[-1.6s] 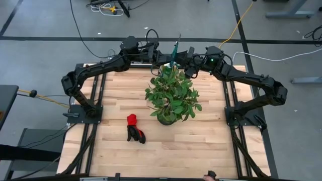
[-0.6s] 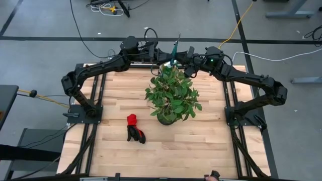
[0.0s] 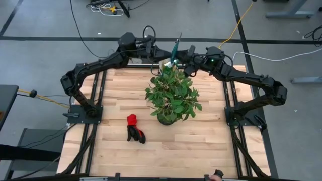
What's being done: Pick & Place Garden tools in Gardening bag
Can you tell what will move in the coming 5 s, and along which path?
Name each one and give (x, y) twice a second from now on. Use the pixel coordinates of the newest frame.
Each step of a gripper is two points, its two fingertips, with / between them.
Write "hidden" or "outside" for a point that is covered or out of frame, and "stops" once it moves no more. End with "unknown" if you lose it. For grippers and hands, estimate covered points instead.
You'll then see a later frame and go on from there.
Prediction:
green-handled pruning shears: (175, 50) (179, 47) (183, 43) (183, 44) (183, 46) (183, 48) (181, 52) (175, 57) (172, 57) (170, 56) (169, 57)
robot's left gripper: (172, 56)/(171, 54) (166, 47)/(166, 46) (163, 43)/(163, 43) (158, 45)/(158, 45) (152, 51)/(152, 51) (154, 55)/(154, 55) (155, 56)/(155, 56) (150, 47)/(150, 47) stops
robot's right gripper: (172, 54)/(172, 53) (175, 48)/(175, 47) (180, 43)/(180, 41) (180, 44)/(180, 42) (179, 44)/(180, 43) (181, 45)/(182, 43) (180, 50)/(181, 48) (172, 58)/(172, 57) (167, 65)/(167, 64) (167, 57)/(167, 56) (167, 58)/(167, 57)

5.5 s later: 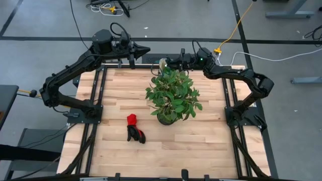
robot's left gripper: (150, 49)/(150, 49) (150, 49)/(150, 49) (150, 49)/(150, 49) (150, 49)/(150, 49) (150, 48)/(150, 48) (150, 51)/(150, 51) (150, 64)/(150, 65) (145, 74)/(145, 74) (139, 79)/(139, 79) stops
robot's right gripper: (167, 65)/(167, 63) (165, 67)/(165, 65) (164, 68)/(165, 66) (164, 70)/(165, 64) (168, 63)/(170, 57) (178, 60)/(180, 53) (184, 59)/(187, 50) (185, 63)/(188, 54) (197, 64)/(199, 58) (200, 65)/(201, 64) (206, 75)/(206, 74)

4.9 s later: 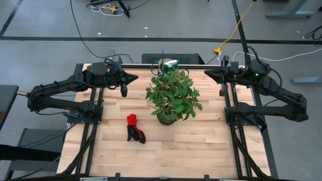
robot's left gripper: (138, 77)/(138, 77) (139, 82)/(139, 82) (140, 91)/(140, 91) (139, 93)/(139, 93) (139, 94)/(139, 94) (142, 110)/(142, 110) (139, 121)/(139, 121) (139, 131)/(139, 131) (137, 137)/(135, 141) (138, 131)/(130, 140) (137, 129)/(127, 136)
robot's right gripper: (204, 71)/(204, 71) (216, 80)/(216, 80) (217, 84)/(217, 84) (212, 83)/(212, 83) (210, 88)/(210, 88) (208, 92)/(208, 92) (204, 94)/(204, 94) (203, 94)/(203, 94) (203, 94)/(203, 94) (203, 94)/(203, 94) (201, 96)/(201, 96)

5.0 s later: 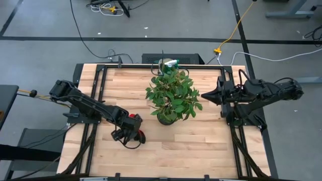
red and black glove: (135, 129) (135, 129) (135, 129) (135, 129) (137, 130) (138, 130) (136, 131) (133, 126) (130, 116) (128, 109) (130, 94)
robot's left gripper: (137, 129)/(127, 136) (139, 129)/(130, 136) (140, 130)/(132, 136) (141, 130)/(134, 135) (143, 132)/(139, 135) (139, 133)/(139, 133) (135, 132)/(135, 132) (134, 127)/(134, 128) (130, 117)/(130, 118) (127, 109)/(127, 109) (130, 93)/(129, 93)

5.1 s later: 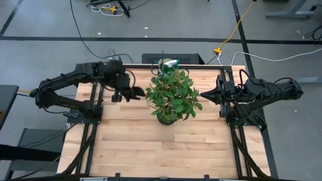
red and black glove: (131, 91) (138, 68) (143, 57) (148, 47) (155, 37) (164, 36) (170, 41) (170, 42) (170, 42) (171, 40) (179, 44)
robot's left gripper: (130, 89)/(130, 90) (134, 66)/(134, 67) (139, 54)/(139, 54) (141, 45)/(141, 45) (149, 35)/(149, 35) (158, 32)/(158, 33) (164, 38)/(164, 38) (165, 39)/(165, 40) (165, 39)/(165, 40) (165, 38)/(165, 38) (174, 42)/(174, 43)
robot's right gripper: (200, 95)/(200, 95) (200, 93)/(200, 93) (205, 85)/(205, 85) (211, 71)/(211, 71) (217, 60)/(217, 60) (208, 55)/(208, 55) (196, 56)/(199, 51) (190, 60)/(196, 48) (189, 61)/(197, 47) (186, 60)/(194, 46) (177, 59)/(186, 44)

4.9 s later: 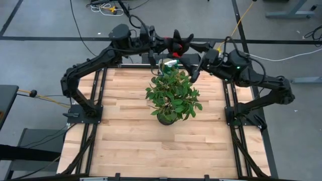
red and black glove: (178, 44) (180, 45) (181, 45) (182, 44) (183, 43) (183, 43) (187, 42) (191, 41) (190, 41) (189, 44) (182, 54)
robot's left gripper: (173, 41)/(173, 41) (175, 42)/(176, 43) (176, 43)/(176, 43) (176, 43)/(176, 44) (176, 43)/(176, 44) (176, 43)/(176, 45) (173, 39)/(174, 44) (161, 34)/(161, 39) (159, 33)/(160, 39) stops
robot's right gripper: (179, 58)/(188, 43) (174, 56)/(183, 41) (174, 53)/(183, 40) (176, 50)/(181, 43) (178, 48)/(180, 45) (178, 47)/(179, 46) (181, 46)/(182, 45) (191, 45)/(192, 44) (190, 42)/(191, 41) (186, 46)/(187, 45) (180, 59)/(180, 58)

